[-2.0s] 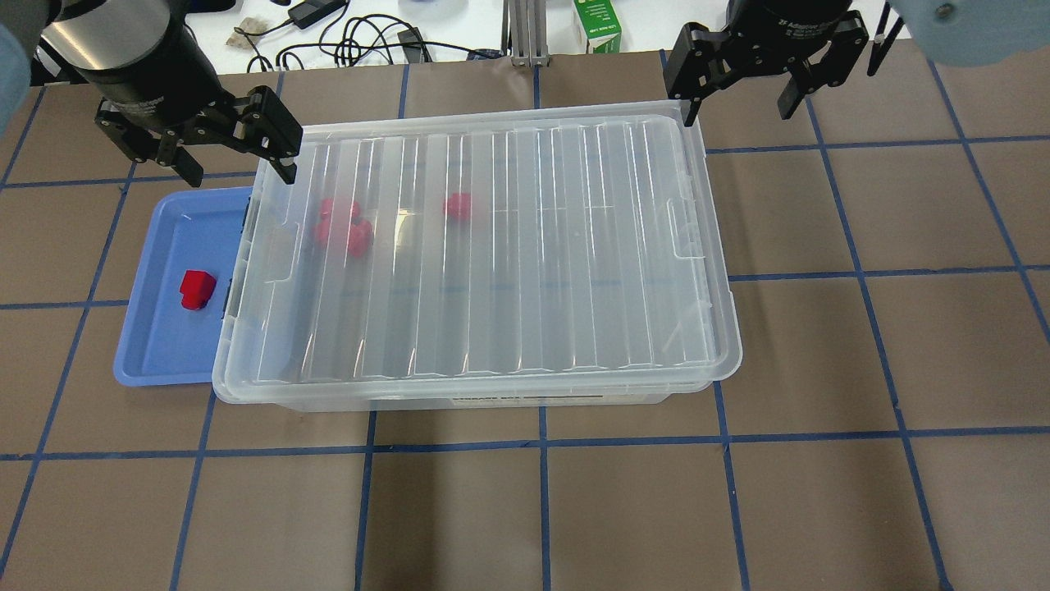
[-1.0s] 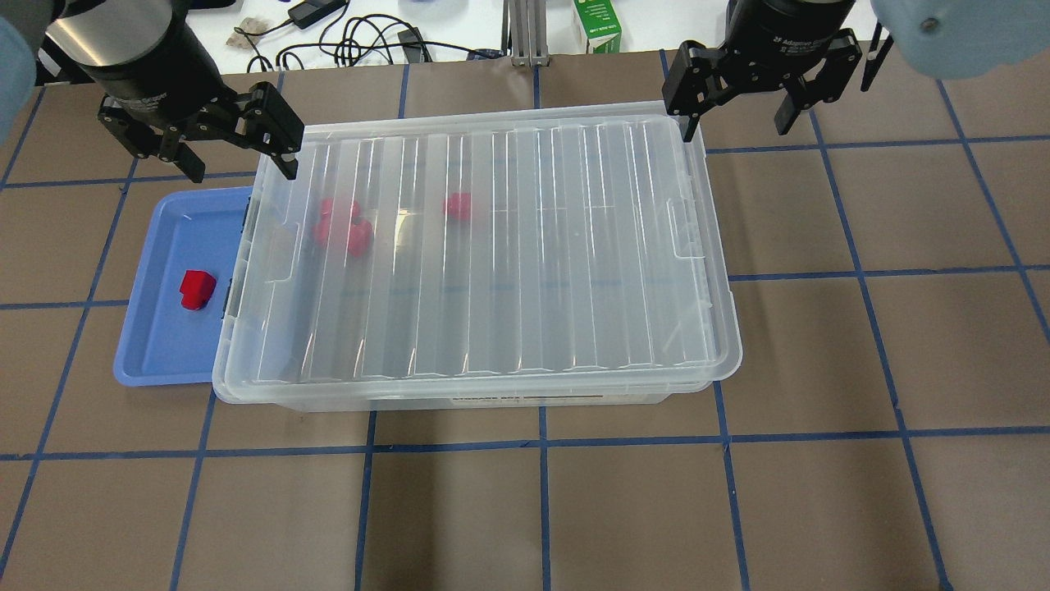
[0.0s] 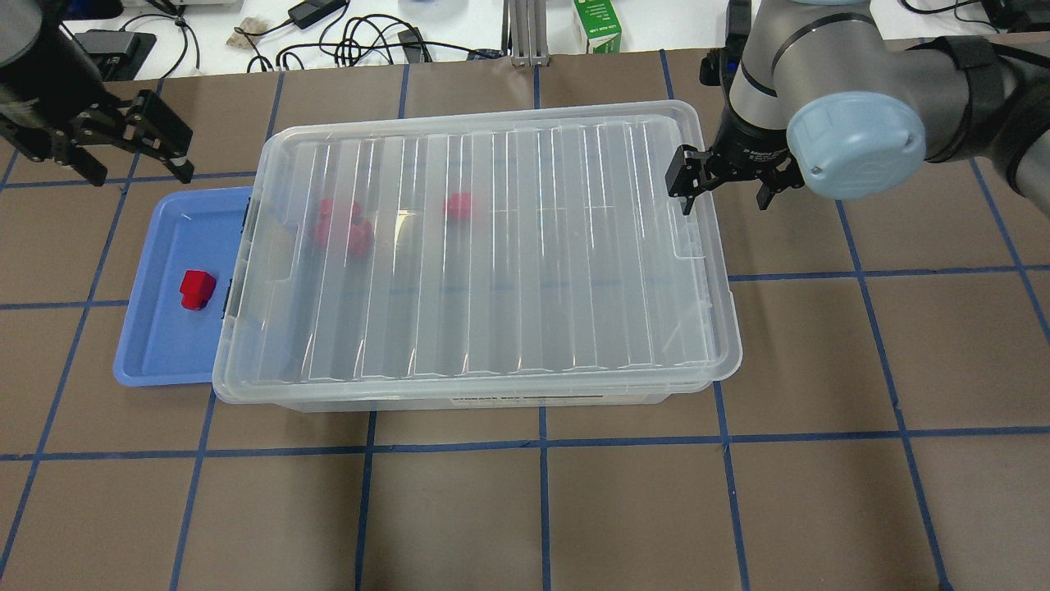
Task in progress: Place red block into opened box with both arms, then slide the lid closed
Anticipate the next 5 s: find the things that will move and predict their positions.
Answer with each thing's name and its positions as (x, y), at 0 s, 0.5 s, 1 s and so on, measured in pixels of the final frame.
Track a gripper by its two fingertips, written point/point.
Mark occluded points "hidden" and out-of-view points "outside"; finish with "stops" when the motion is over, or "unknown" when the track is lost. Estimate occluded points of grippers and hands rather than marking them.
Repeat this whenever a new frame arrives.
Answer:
clear plastic lid: (479, 250) (511, 247) (567, 243) (606, 241) (624, 239) (643, 238) stops
red block: (197, 289) (197, 289) (197, 289) (193, 287) (186, 282) (179, 278) (207, 259) (237, 240) (269, 244) (305, 277) (335, 304)
robot's left gripper: (108, 181)/(188, 178) (96, 243)/(159, 238) (132, 266)/(187, 264) (153, 287)/(205, 291) (177, 301)/(217, 301) (176, 287)/(197, 287) (121, 232)/(145, 232) (204, 213)/(231, 214) (282, 262)/(307, 262) (320, 293)/(344, 294) (332, 313)/(355, 312)
robot's right gripper: (689, 207)/(759, 203) (728, 213)/(799, 207) (781, 210)/(854, 205) (832, 208)/(907, 204) (852, 205)/(928, 202) (860, 205)/(937, 201) (860, 190)/(938, 187) (826, 131)/(912, 132) (734, 140)/(823, 139) (722, 144)/(811, 145) (721, 145)/(810, 146)

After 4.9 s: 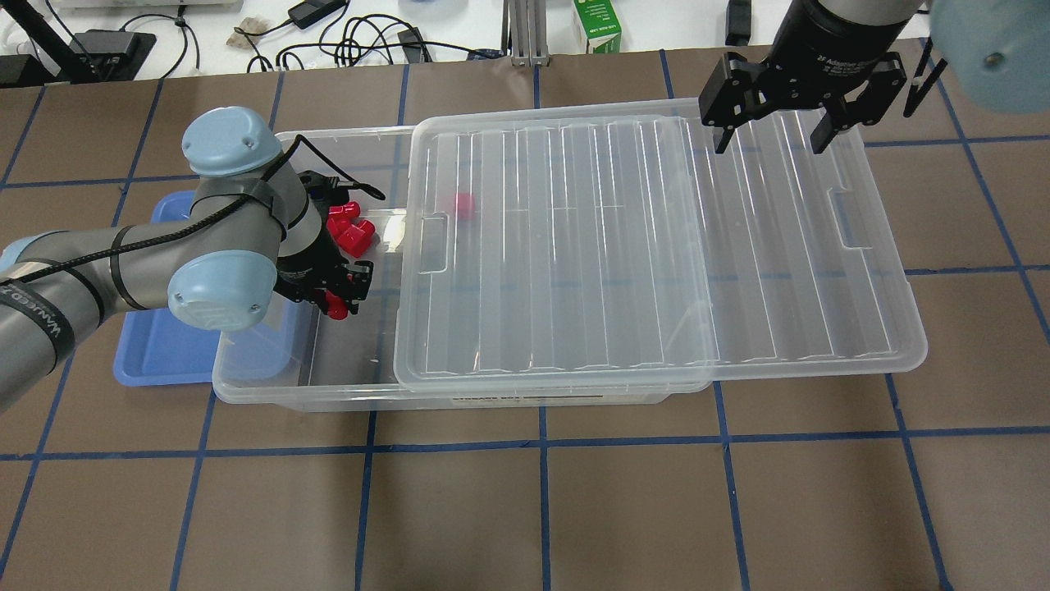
clear plastic lid: (643, 238) (643, 238) (643, 238) (643, 238) (643, 238) (642, 238) (637, 239) (633, 239) (605, 241) (541, 245) (499, 248)
red block: (333, 302) (342, 311) (351, 319) stops
robot's left gripper: (331, 310)/(354, 309) (337, 323)/(360, 322) (335, 324)/(365, 322) (302, 289)/(364, 286) (255, 217)/(330, 214) (228, 194)/(311, 191) (210, 191)/(296, 189) stops
robot's right gripper: (721, 145)/(810, 146) (721, 145)/(810, 146) (721, 146)/(810, 146) (726, 146)/(815, 146) (840, 132)/(929, 132) (951, 187)/(1032, 184) (924, 242)/(997, 238) (896, 245)/(967, 242) (853, 242)/(922, 238) (782, 237)/(852, 235) (740, 238)/(810, 235)

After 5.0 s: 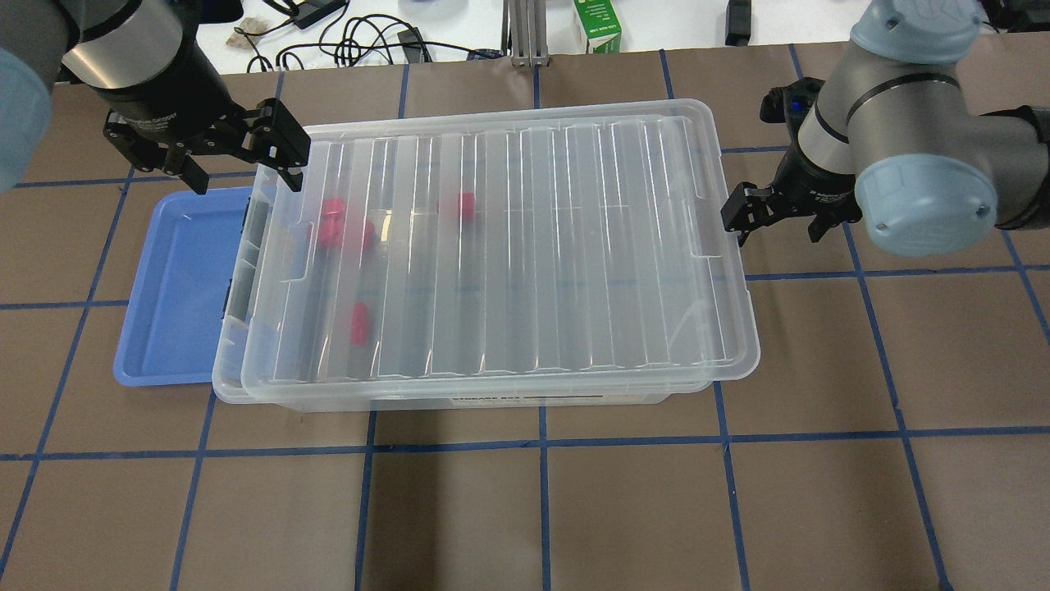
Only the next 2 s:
clear plastic lid: (497, 248) (493, 248) (479, 249) stops
robot's right gripper: (740, 238)/(809, 235) (735, 240)/(804, 236) (721, 235)/(789, 229) (740, 185)/(816, 176) (702, 161)/(789, 156)

